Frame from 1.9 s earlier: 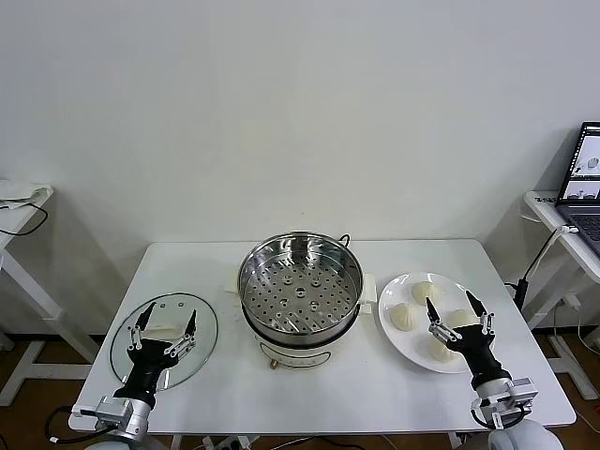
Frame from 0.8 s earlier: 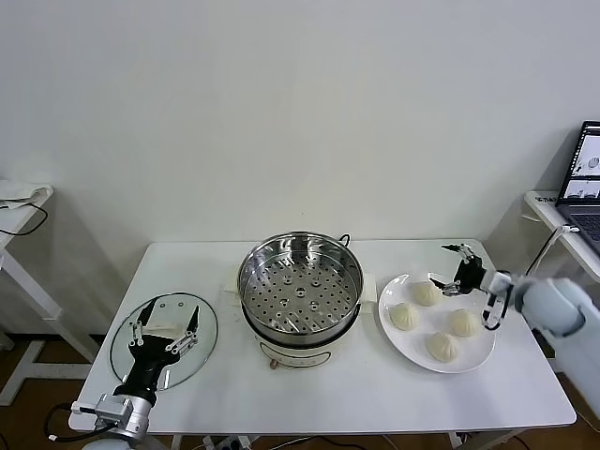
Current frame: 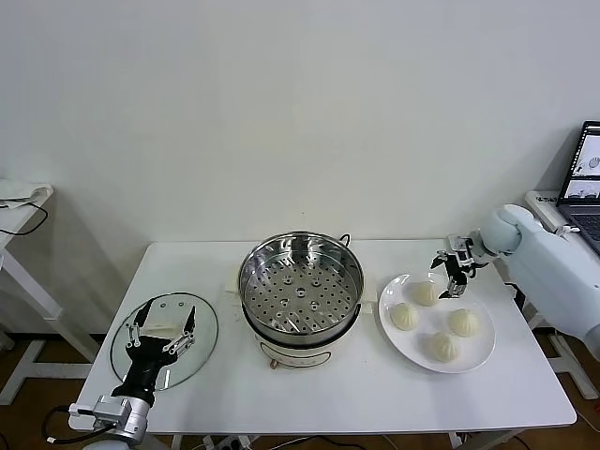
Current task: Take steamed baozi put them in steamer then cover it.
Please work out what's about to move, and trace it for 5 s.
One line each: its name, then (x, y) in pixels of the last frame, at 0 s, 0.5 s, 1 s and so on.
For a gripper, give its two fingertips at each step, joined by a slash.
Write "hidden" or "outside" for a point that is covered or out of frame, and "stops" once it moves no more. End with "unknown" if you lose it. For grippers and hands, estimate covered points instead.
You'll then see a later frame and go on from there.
white baozi: (426, 292) (426, 292) (425, 292) (427, 286) (433, 274) (396, 262) (351, 250) (329, 251) (317, 258) (305, 265) (304, 266)
robot's left gripper: (150, 299)/(193, 306) (151, 300)/(194, 307) (150, 301)/(193, 308) (150, 301)/(193, 308) (152, 300)/(196, 307) (149, 302)/(193, 311) (140, 301)/(185, 310) (135, 304)/(180, 313) stops
robot's right gripper: (436, 270)/(443, 299) (432, 276)/(440, 304) (431, 279)/(438, 306) (431, 280)/(437, 302) (437, 253)/(447, 276) (391, 223)/(415, 242) (332, 239)/(361, 246) (302, 246)/(330, 248) (298, 255)/(323, 258) (294, 257)/(326, 262) (322, 226)/(356, 241)

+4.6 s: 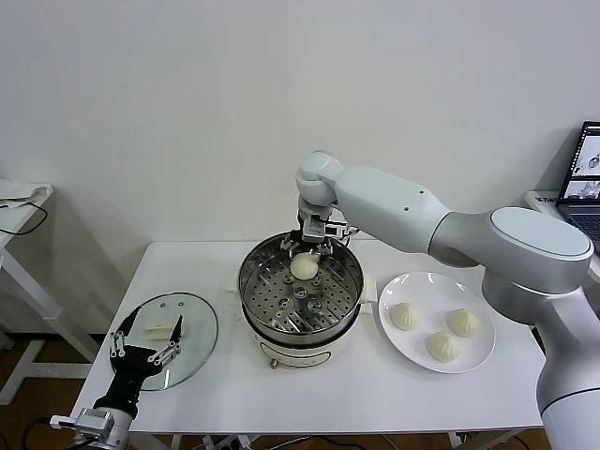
white baozi: (404, 316) (404, 316) (404, 316) (404, 316) (404, 316) (404, 316) (403, 313) (399, 295) (394, 278) (379, 266) (317, 272)
robot's left gripper: (136, 307)/(180, 316) (140, 306)/(184, 315) (147, 307)/(191, 317) (150, 308)/(194, 318) (150, 309)/(194, 318) (151, 310)/(193, 319) (151, 310)/(194, 319) (153, 308)/(196, 318) (156, 308)/(199, 318) (150, 303)/(194, 313) (141, 303)/(186, 313)
robot's right gripper: (293, 255)/(326, 261) (333, 226)/(366, 243) (408, 256)/(429, 287) (419, 283)/(430, 314) (411, 296)/(419, 326) (406, 300)/(413, 330) (406, 305)/(411, 327) (419, 296)/(424, 319) (420, 266)/(427, 292) (368, 249)/(375, 277) (306, 260)/(314, 286)

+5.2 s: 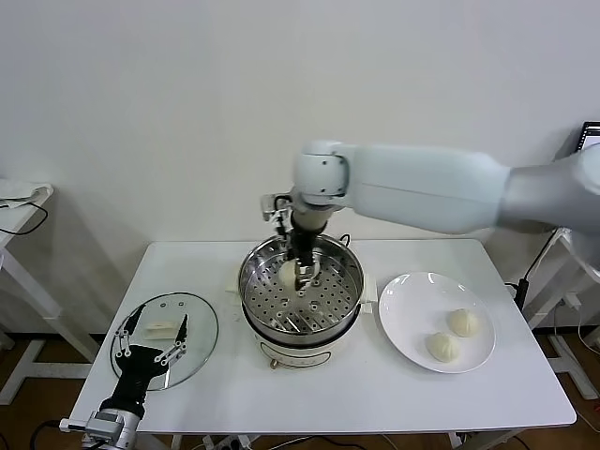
white baozi: (292, 275) (284, 279) (276, 284) (270, 288) stops
white baozi: (443, 347) (443, 347) (443, 347) (443, 347) (443, 347) (443, 347) (443, 347) (444, 346) (445, 344) (439, 311) (404, 262)
robot's right gripper: (292, 263)/(298, 288) (273, 269)/(278, 293) (279, 264)/(286, 295) (371, 255)/(383, 288) (443, 294)/(459, 328) (448, 313)/(463, 347) (445, 326)/(459, 358) (443, 331)/(456, 362) (445, 333)/(455, 359) (439, 296)/(452, 322) (396, 239)/(421, 262)

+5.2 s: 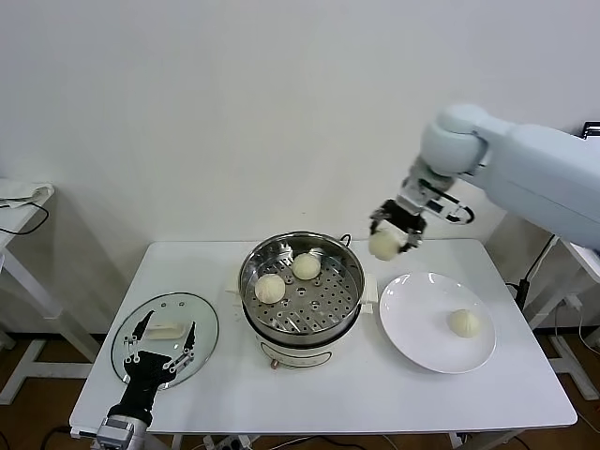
white baozi: (384, 244) (331, 261) (307, 291) (300, 308) (298, 313) stops
robot's right gripper: (367, 234)/(395, 251) (314, 258)/(346, 263) (294, 293)/(326, 293) (290, 306)/(321, 306) (287, 310)/(321, 310) (302, 283)/(340, 291) (396, 266)/(425, 295) (457, 287)/(475, 320) (474, 297)/(486, 329) (468, 304)/(478, 335) (466, 307)/(476, 338)

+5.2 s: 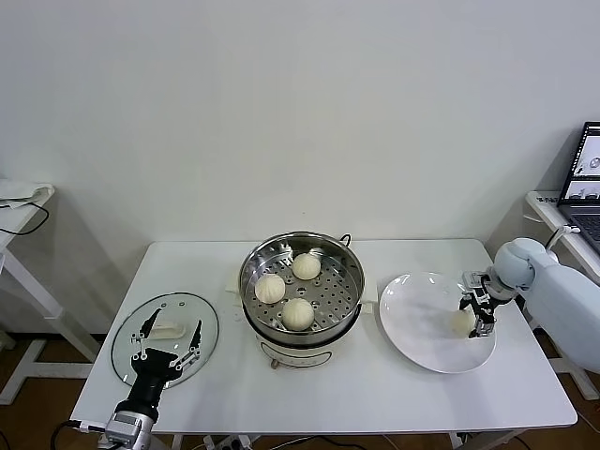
white baozi: (463, 323) (463, 323) (457, 300) (427, 265) (370, 257) (340, 273) (332, 283) (331, 288) stops
robot's left gripper: (157, 309)/(200, 321) (157, 308)/(200, 320) (158, 306)/(202, 318) (157, 302)/(202, 315) (150, 299)/(196, 312) (146, 300)/(191, 312) (145, 301)/(189, 312) (144, 302)/(188, 314) (144, 301)/(189, 312) (147, 295)/(191, 307) (148, 287)/(192, 297)
robot's right gripper: (466, 310)/(475, 337) (466, 311)/(474, 337) (468, 285)/(476, 313) (427, 249)/(434, 279) (372, 241)/(380, 272) (339, 257)/(347, 284) (336, 270)/(343, 295) (334, 268)/(342, 299) (349, 243)/(356, 276) (373, 205)/(366, 239) (424, 178)/(393, 201)

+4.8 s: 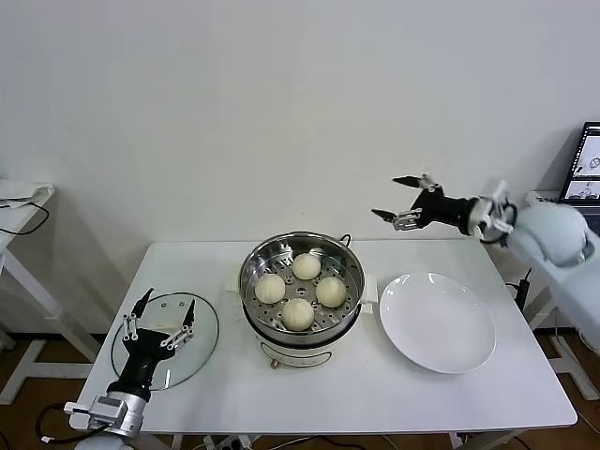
glass lid with white handle: (165, 340) (165, 340) (165, 340) (165, 340) (165, 340) (165, 340) (165, 340) (164, 340) (157, 338) (137, 322) (140, 300)
robot's left gripper: (149, 289)/(193, 300) (144, 289)/(188, 298) (139, 300)/(181, 313) (146, 322)/(169, 342) (154, 327)/(166, 348) (154, 316)/(164, 336) (157, 303)/(167, 323) (165, 303)/(170, 316) (165, 309)/(166, 311) (133, 290)/(135, 293) (145, 259)/(147, 263)
robot's right gripper: (401, 180)/(379, 209) (445, 216)/(408, 229) (458, 270)/(419, 273) (461, 286)/(421, 286) (453, 294)/(414, 293) (449, 300)/(410, 299) (445, 304)/(407, 304) (443, 306)/(405, 306) (441, 305)/(404, 305) (444, 302)/(406, 302) (447, 300)/(409, 300)

